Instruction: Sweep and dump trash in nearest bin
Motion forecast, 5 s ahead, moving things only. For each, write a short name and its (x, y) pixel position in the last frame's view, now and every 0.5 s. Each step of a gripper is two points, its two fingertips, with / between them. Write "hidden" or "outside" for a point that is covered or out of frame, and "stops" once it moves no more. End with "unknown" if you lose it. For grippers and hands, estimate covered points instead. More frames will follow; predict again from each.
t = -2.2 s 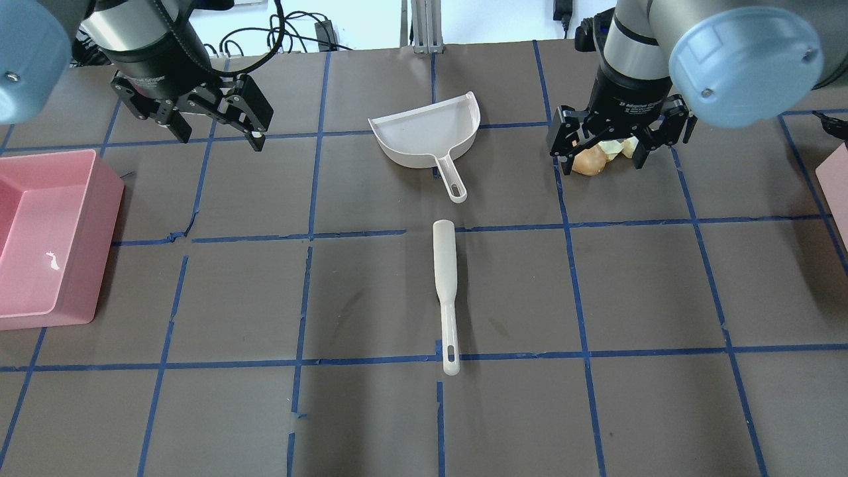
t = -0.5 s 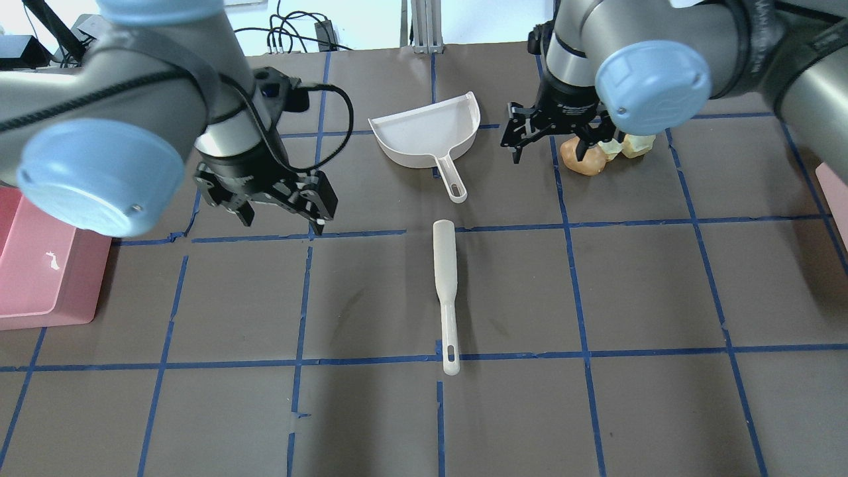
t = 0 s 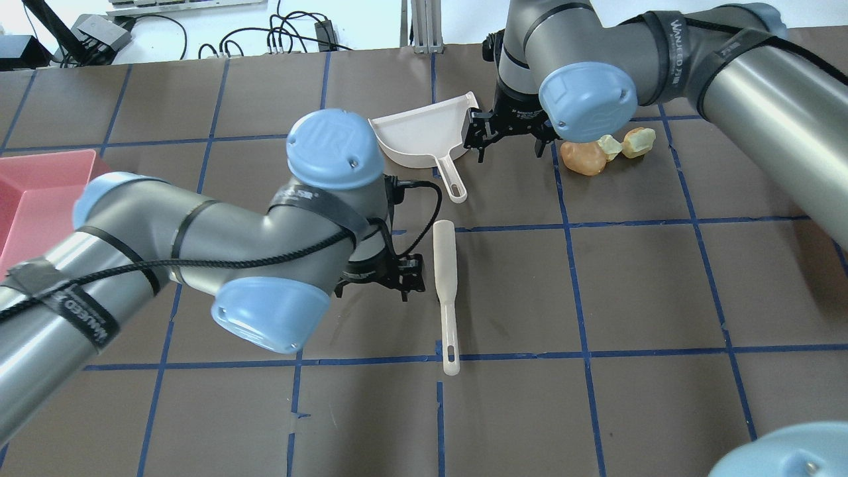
white hand brush: (447, 291) (447, 291) (447, 291) (447, 291) (448, 291) (431, 279) (414, 263) (399, 210) (384, 158) (372, 121) (375, 113)
white dustpan: (429, 138) (429, 138) (429, 138) (429, 138) (429, 139) (446, 120) (468, 102) (562, 107) (656, 112) (728, 125) (749, 147)
robot's left gripper: (343, 288)/(402, 292) (413, 314)/(466, 316) (430, 331)/(481, 337) (435, 340)/(471, 344) (446, 340)/(457, 342) (439, 341)/(451, 343) (409, 319)/(422, 319) (385, 238)/(399, 237) (373, 194)/(388, 194) (367, 187)/(382, 186) (367, 185)/(382, 184)
robot's right gripper: (481, 158)/(534, 154) (442, 159)/(490, 158) (423, 173)/(469, 171) (422, 183)/(468, 180) (429, 188)/(461, 187) (440, 182)/(456, 181) (468, 153)/(485, 153) (542, 141)/(561, 140) (696, 148)/(715, 144) (836, 180)/outside outside

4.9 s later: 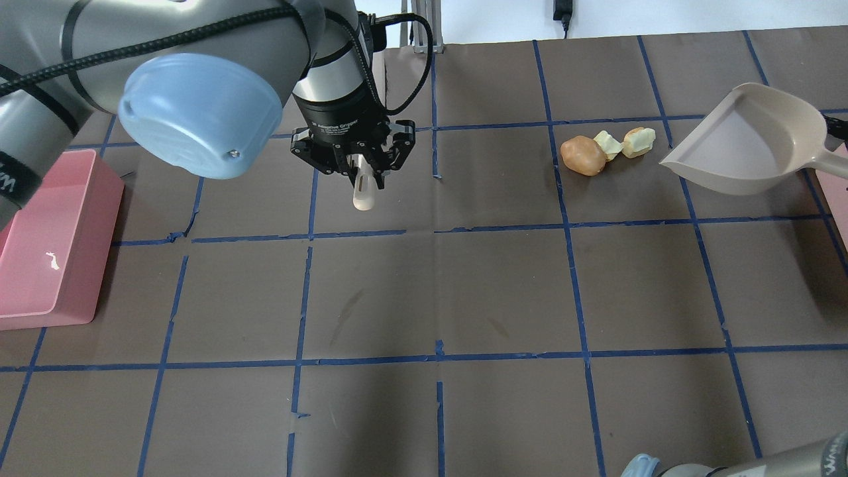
white hand brush: (367, 113) (405, 114) (476, 116) (511, 150) (534, 166) (556, 175) (563, 180) (570, 183) (589, 181) (612, 175) (628, 175)
white dustpan: (751, 143) (744, 155) (741, 160) (728, 157) (719, 160) (704, 169) (701, 171) (698, 172) (693, 170) stops
robot's left gripper: (364, 183)/(379, 182) (409, 182)/(423, 182) (494, 176)/(507, 177) (524, 195)/(535, 193) (547, 207)/(557, 205) (565, 215)/(575, 214) (570, 222)/(581, 221) (575, 226)/(585, 225) (584, 226)/(595, 227) (599, 220)/(609, 223) (615, 216)/(625, 221)
robot's right gripper: outside outside (839, 197)/(844, 185) (820, 195)/(825, 183) (806, 197)/(810, 186) (793, 204)/(796, 193) (791, 207)/(794, 195) (787, 205)/(789, 193) (784, 203)/(787, 192) stops

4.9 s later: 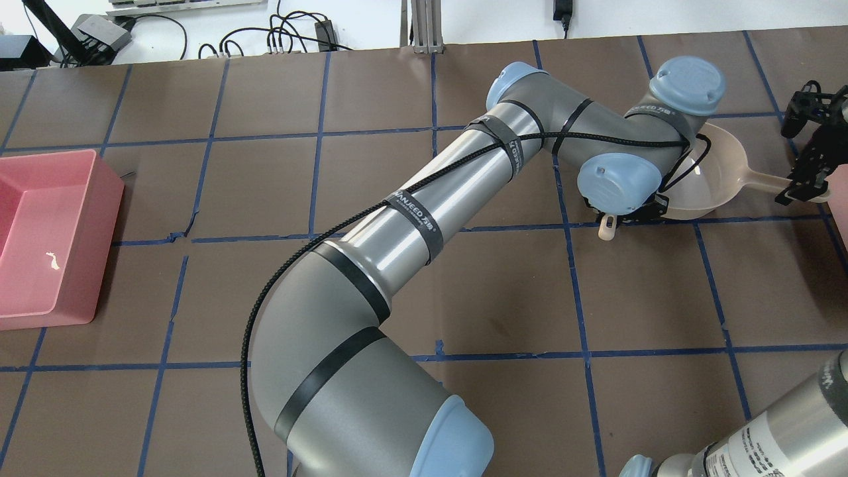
white hand brush: (617, 174) (653, 178) (648, 154) (606, 119) (575, 108) (596, 125) (623, 145) (661, 163) (677, 168) (622, 169) (559, 169)
white dustpan: (692, 168) (690, 168) (690, 168) (690, 168) (694, 163) (698, 161) (702, 159) (702, 159) (702, 159) (704, 148) (705, 136)
orange-brown potato: hidden (709, 179) (707, 175) (706, 175) (711, 170) (716, 168) (719, 166) (721, 167) (722, 168) (724, 159) (726, 149)
pale yellow food scrap: hidden hidden hidden hidden (617, 130) (631, 140) (650, 152) (687, 172) hidden hidden hidden
robot's left gripper: (609, 214)/(620, 219) (628, 219)/(639, 224) (609, 180)/(620, 184) (569, 147)/(579, 151) (545, 141)/(554, 145) (558, 152)/(566, 157) (589, 181)/(598, 187) (624, 202)/(633, 208) (639, 211)/(649, 217) (612, 205)/(622, 211) (537, 196)/(548, 202)
robot's right gripper: (780, 202)/(783, 191) (780, 202)/(783, 191) (780, 202)/(782, 191) (779, 202)/(781, 191) (783, 197)/(786, 186) (791, 192)/(794, 181) (794, 190)/(796, 178) (793, 190)/(795, 179) (791, 190)/(794, 179) (789, 188)/(792, 177) (789, 177)/(793, 165)

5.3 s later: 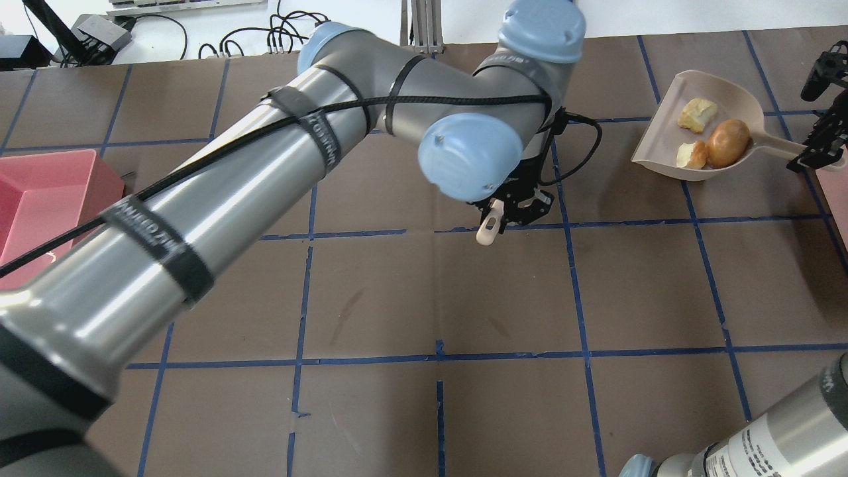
white hand brush: (526, 170) (488, 218) (451, 267) (435, 288) (436, 288) stops
white dustpan: (706, 130) (765, 128) (823, 125) hidden hidden hidden hidden hidden hidden hidden hidden
robot's left gripper: (489, 221)/(501, 226) (430, 313)/(442, 316) (422, 344)/(434, 345) (426, 337)/(438, 338) (427, 338)/(439, 339) (427, 341)/(439, 341) (416, 340)/(449, 341) (409, 337)/(457, 339) (404, 280)/(459, 282) (335, 192)/(397, 194) (262, 146)/(328, 147)
robot's right gripper: (794, 169)/(799, 158) (835, 158)/(842, 146) outside outside outside outside outside outside outside outside outside

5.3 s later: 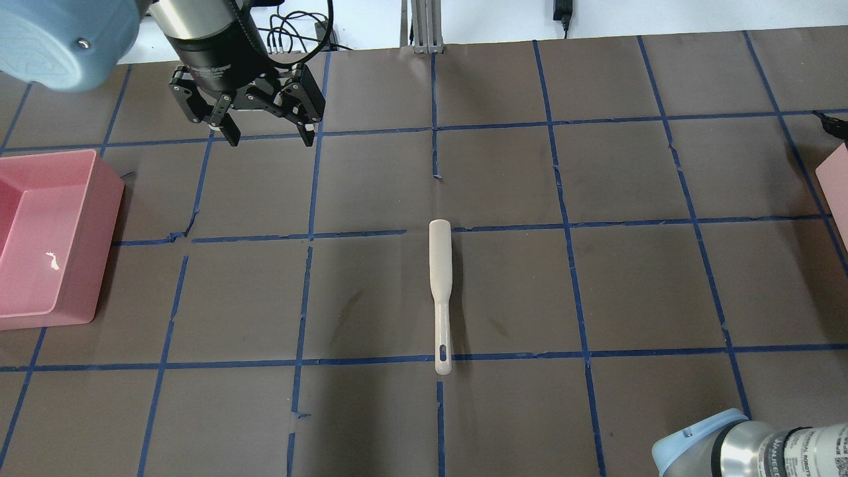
robot's left gripper: (240, 141)/(308, 142) (220, 174)/(287, 180) stops

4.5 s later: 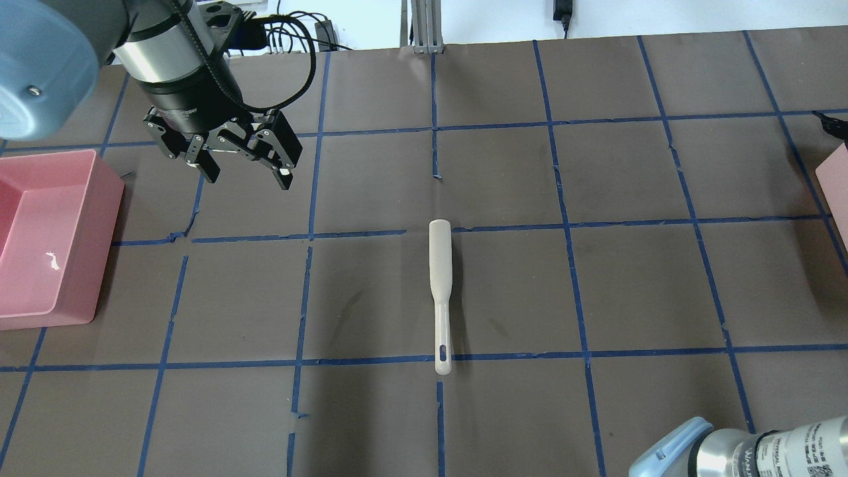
white dustpan: hidden hidden hidden (847, 106) (827, 109) (705, 102) (562, 98) (479, 107) (433, 124) (423, 133) (424, 135)
robot's right gripper: outside outside outside outside outside (739, 163)/(756, 163) (589, 160)/(606, 159) (473, 170)/(490, 170) (432, 181)/(447, 181) (427, 187)/(443, 187) (418, 179)/(448, 180)

